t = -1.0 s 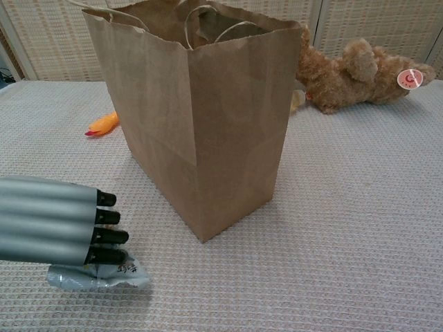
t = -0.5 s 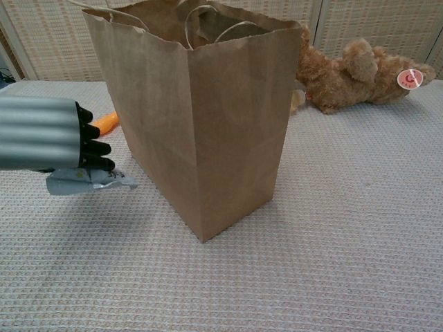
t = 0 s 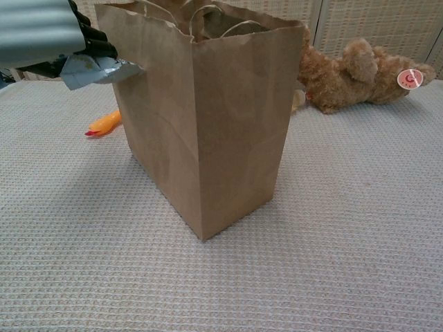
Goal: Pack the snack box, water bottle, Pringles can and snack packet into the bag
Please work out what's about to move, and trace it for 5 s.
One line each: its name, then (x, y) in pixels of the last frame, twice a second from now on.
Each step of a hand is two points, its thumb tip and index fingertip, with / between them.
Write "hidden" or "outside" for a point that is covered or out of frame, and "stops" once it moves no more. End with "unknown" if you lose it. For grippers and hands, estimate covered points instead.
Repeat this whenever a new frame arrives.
light blue snack packet: (98, 69) (109, 20) (117, 2) (99, 1) hidden hidden (196, 10) hidden hidden hidden hidden
left five-fingered robot hand: (87, 71)/(115, 54) outside outside outside outside outside (179, 17)/(201, 0) (183, 19)/(208, 0) outside outside outside

